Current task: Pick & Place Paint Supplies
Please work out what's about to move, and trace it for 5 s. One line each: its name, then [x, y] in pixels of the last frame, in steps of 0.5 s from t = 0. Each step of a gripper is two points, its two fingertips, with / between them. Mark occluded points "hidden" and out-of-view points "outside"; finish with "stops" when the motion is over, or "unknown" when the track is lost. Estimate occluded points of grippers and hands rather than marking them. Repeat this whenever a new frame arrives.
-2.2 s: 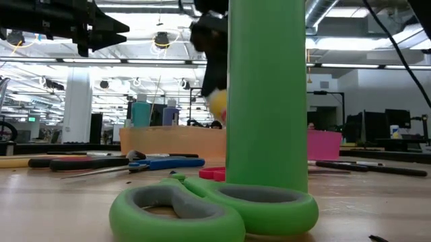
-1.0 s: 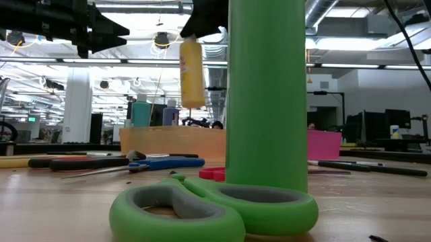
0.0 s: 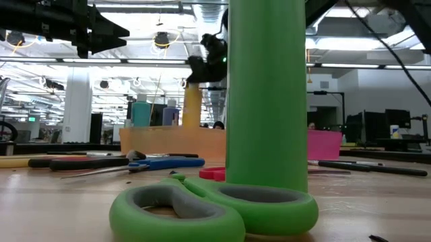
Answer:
yellow paint bottle: [191, 109] [190, 114] [189, 119] [189, 124] stops
robot's right gripper: [186, 83]/[190, 83] [183, 94]/[187, 94] [180, 94]/[189, 94] [178, 79]/[187, 78] [186, 69]/[186, 69] [184, 81]/[184, 81] [183, 94]/[183, 94] [182, 96]/[182, 96] [181, 95]/[181, 95] [176, 79]/[179, 80] [179, 81]/[184, 82]

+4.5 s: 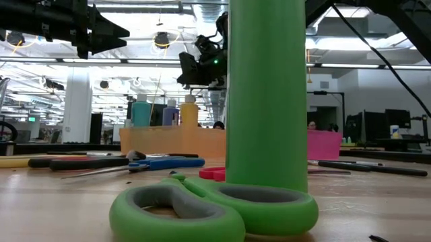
robot's right gripper: [176, 79]/[179, 80] [179, 81]/[184, 82] [179, 84]/[193, 87] [182, 94]/[196, 97] [185, 103]/[200, 106] [186, 103]/[201, 107] [181, 103]/[198, 108] [185, 109]/[203, 113] [185, 107]/[203, 112] [187, 107]/[205, 111] [187, 103]/[205, 108]

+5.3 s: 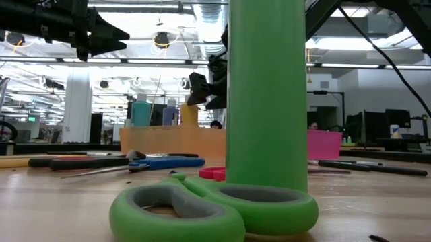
robot's right gripper: [187, 103]/[204, 108] [183, 108]/[202, 110] [186, 115]/[204, 117] [182, 107]/[199, 109] [182, 104]/[199, 108] [182, 103]/[197, 107] [184, 102]/[192, 105] [185, 102]/[191, 104] [184, 94]/[190, 96] [184, 97]/[189, 99] [185, 102]/[190, 104]

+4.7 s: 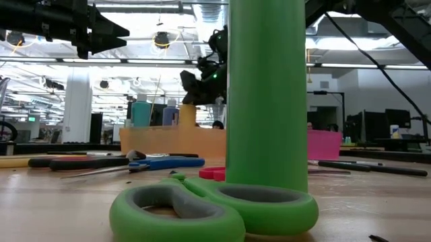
green paint bottle: [267, 94] [267, 94] [267, 94] [267, 94] [267, 94] [267, 94] [266, 94] [266, 94] [267, 94] [242, 90] [211, 84]
green-handled scissors: [210, 205] [210, 205] [210, 205] [210, 205] [210, 205] [210, 205] [208, 206] [208, 206] [208, 206] [194, 207] [176, 208]
robot's right gripper: [183, 101]/[189, 103] [185, 103]/[190, 104] [181, 103]/[192, 106] [202, 52]/[214, 58] [260, 5]/[262, 25] outside outside outside/[207, 10] outside/[215, 7] [206, 6]/[204, 22] [187, 17]/[190, 24]

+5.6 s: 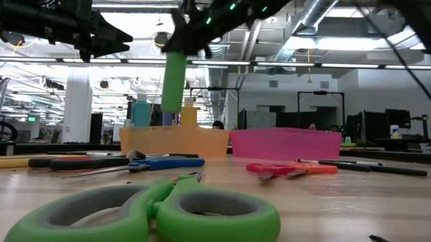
green paint bottle: [174, 78] [168, 112] [166, 123] stops
robot's right gripper: [159, 54]/[164, 57] [154, 90]/[159, 92] [152, 99]/[157, 101] [150, 99]/[158, 101] [146, 66]/[157, 73] [235, 5]/[243, 15] outside/[349, 20] outside outside outside outside

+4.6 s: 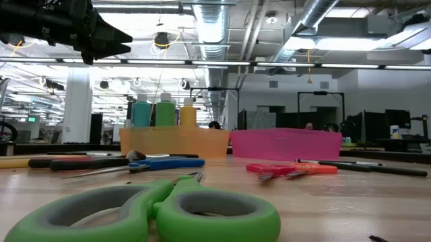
white paint bottle: hidden hidden hidden hidden hidden hidden hidden hidden hidden [378, 104] [281, 74]
robot's right gripper: outside outside outside outside outside [421, 133]/outside outside outside [420, 152]/outside [327, 80]/[337, 85] [240, 40]/[247, 44]

